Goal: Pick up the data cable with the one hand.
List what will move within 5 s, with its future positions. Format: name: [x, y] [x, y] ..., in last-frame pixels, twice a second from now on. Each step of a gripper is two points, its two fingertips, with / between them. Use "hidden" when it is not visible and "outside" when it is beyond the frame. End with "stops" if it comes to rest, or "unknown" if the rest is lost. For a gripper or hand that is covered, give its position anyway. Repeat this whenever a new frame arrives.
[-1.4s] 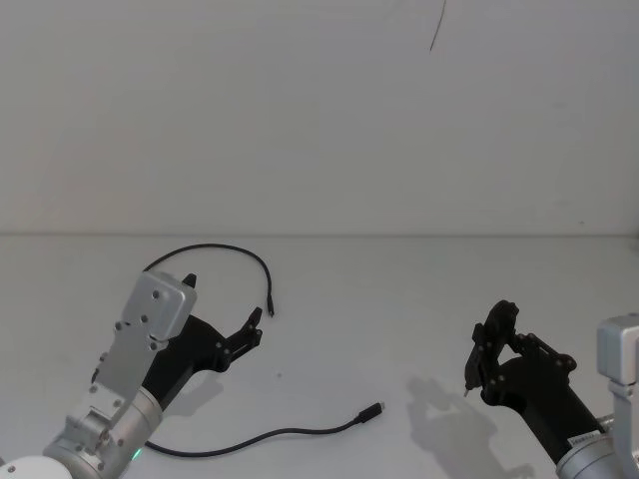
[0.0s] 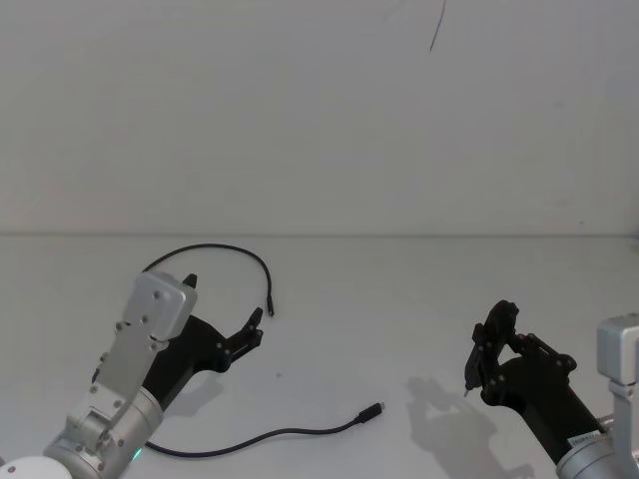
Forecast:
black data cable: [210, 358] [210, 358] [210, 358] [210, 358] [210, 358] [210, 358] [209, 358] [208, 354] [205, 350] [207, 345] [214, 331]
black electrical test pen: [490, 345] [490, 345] [490, 345] [490, 345] [490, 345] [490, 345] [490, 345] [490, 345] [490, 345] [490, 337] [493, 306]
robot's left gripper: [198, 276]/[259, 311] [216, 288]/[273, 331] [222, 312]/[264, 367] [243, 341]/[273, 400] [261, 362]/[286, 422] [268, 373]/[291, 433] [273, 378]/[295, 437] [279, 390]/[292, 426] [281, 404]/[284, 412] [283, 404]/[284, 408] [291, 371]/[292, 375]
robot's right gripper: [481, 331]/[500, 326] [481, 331]/[500, 326] [481, 331]/[500, 326] [481, 331]/[500, 326] [481, 331]/[500, 326] [481, 331]/[500, 326] [481, 331]/[500, 326] [481, 331]/[500, 326] [481, 331]/[500, 326] [481, 328]/[499, 324] [484, 290]/[503, 284]

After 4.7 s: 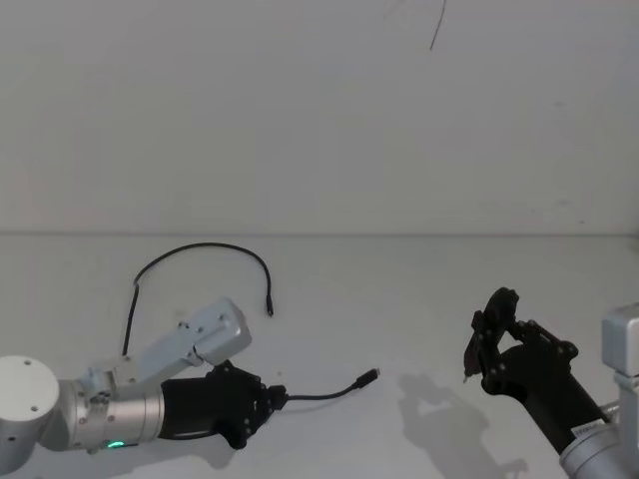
black data cable: [209, 343] [218, 323] [221, 315] stops
black electrical test pen: [490, 332] [495, 288] [489, 260] [478, 245] [466, 238] [459, 237] [456, 235] stops
robot's left gripper: [286, 395]/[287, 399] [292, 356]/[294, 360] [292, 338]/[294, 342] [291, 332]/[293, 337] stops
robot's right gripper: [481, 318]/[499, 313] [486, 274]/[505, 268] [482, 246]/[501, 240] [469, 229]/[488, 224] [458, 223]/[476, 219] [452, 221]/[470, 217] [445, 222]/[463, 217] [443, 216]/[461, 211] [443, 217]/[461, 212] stops

